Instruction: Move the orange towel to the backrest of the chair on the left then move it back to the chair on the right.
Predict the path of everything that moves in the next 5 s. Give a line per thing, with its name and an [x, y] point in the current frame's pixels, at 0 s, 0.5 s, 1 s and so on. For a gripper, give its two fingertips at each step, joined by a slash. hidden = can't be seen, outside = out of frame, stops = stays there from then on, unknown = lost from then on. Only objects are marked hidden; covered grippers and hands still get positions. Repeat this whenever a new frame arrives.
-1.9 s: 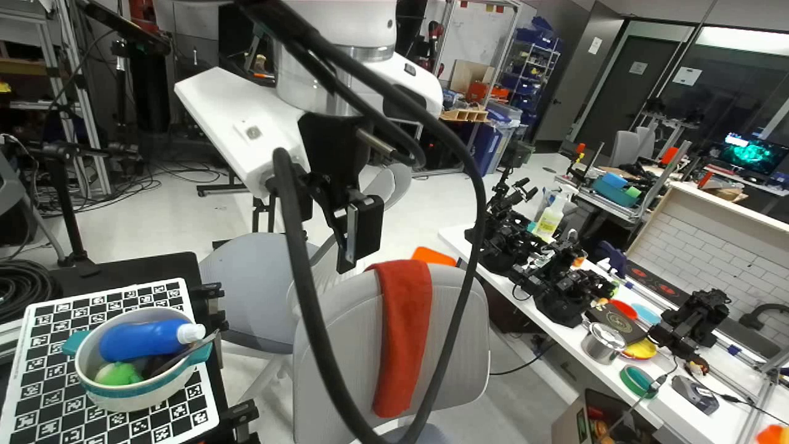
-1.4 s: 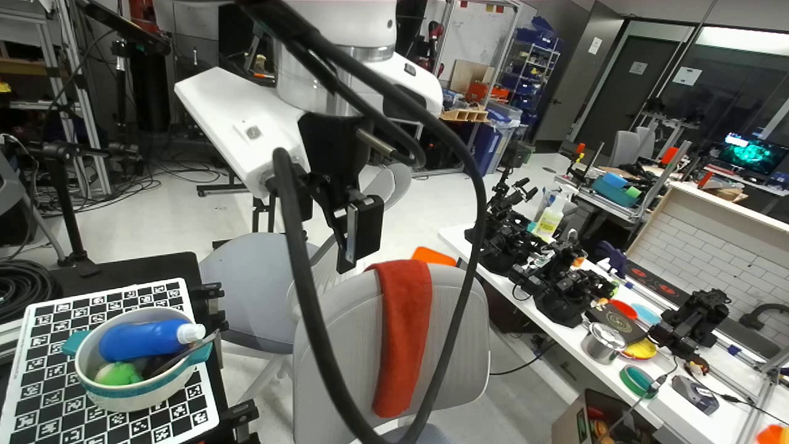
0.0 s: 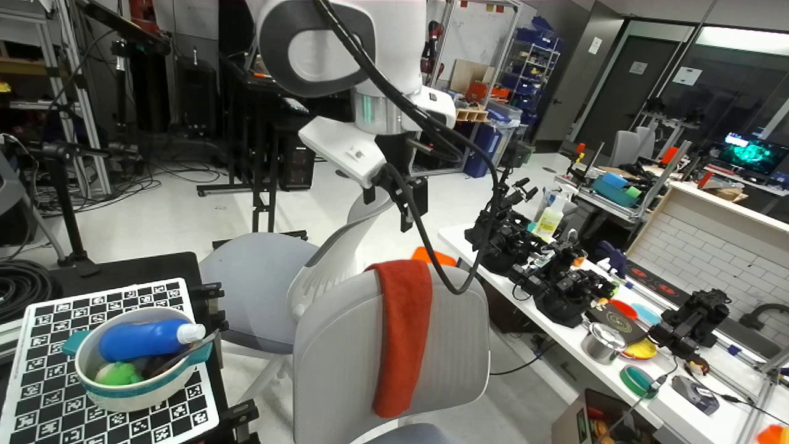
orange towel: [402, 328] [402, 328] [402, 328] [402, 328] [404, 321] [407, 282] [429, 224] [437, 146] [417, 149] [401, 172] [393, 188]
gripper: [405, 229]/[371, 204] [424, 263]/[395, 238] [419, 276]/[394, 251] [416, 284]/[398, 266] [415, 272]/[407, 265] [409, 220]/[407, 219] [430, 177]/[428, 176] [460, 76]/[458, 76] [436, 103]/[434, 103] [412, 139]/[411, 139] [402, 138]/[400, 137]

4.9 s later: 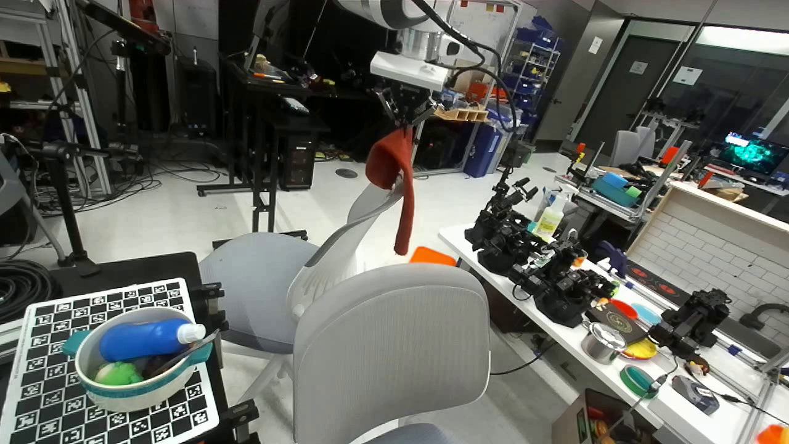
orange towel: [393, 176] [393, 216] [394, 215] [392, 216] [392, 216] [392, 216] [392, 215] [391, 213] [392, 205] [428, 145] [485, 153]
gripper: [404, 137]/[402, 137] [408, 140]/[392, 136] [434, 134]/[397, 125] [429, 167]/[392, 156] [424, 173]/[389, 164] [419, 186]/[386, 177] [416, 190]/[401, 186] [410, 182]/[405, 181] [412, 166]/[409, 165] [446, 92]/[442, 91] [512, 86]/[506, 86]

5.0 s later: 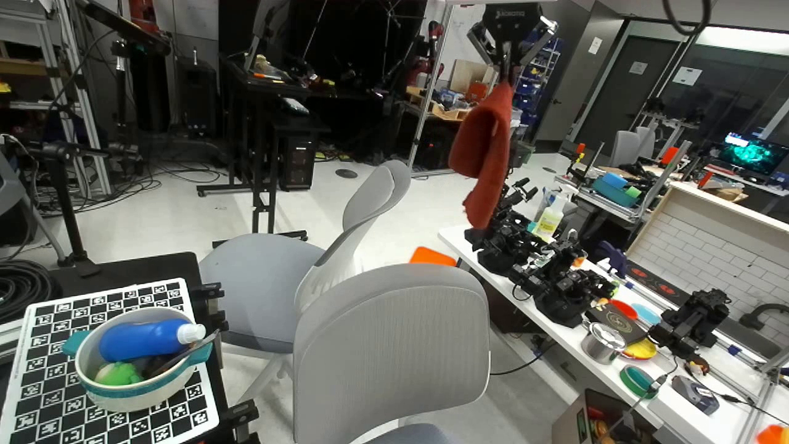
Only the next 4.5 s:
orange towel: [485, 153] [460, 187] [435, 220] [415, 243] [404, 243] [409, 252] [417, 274] [414, 273] [408, 267] [404, 298]
gripper: [512, 86]/[506, 86] [524, 125]/[517, 124] [475, 173]/[470, 171] [432, 177]/[427, 176] [413, 177]/[409, 175] [422, 189]/[417, 187] [439, 216]/[435, 214] [429, 215]/[425, 213] [412, 205]/[408, 203] [424, 200]/[405, 193]

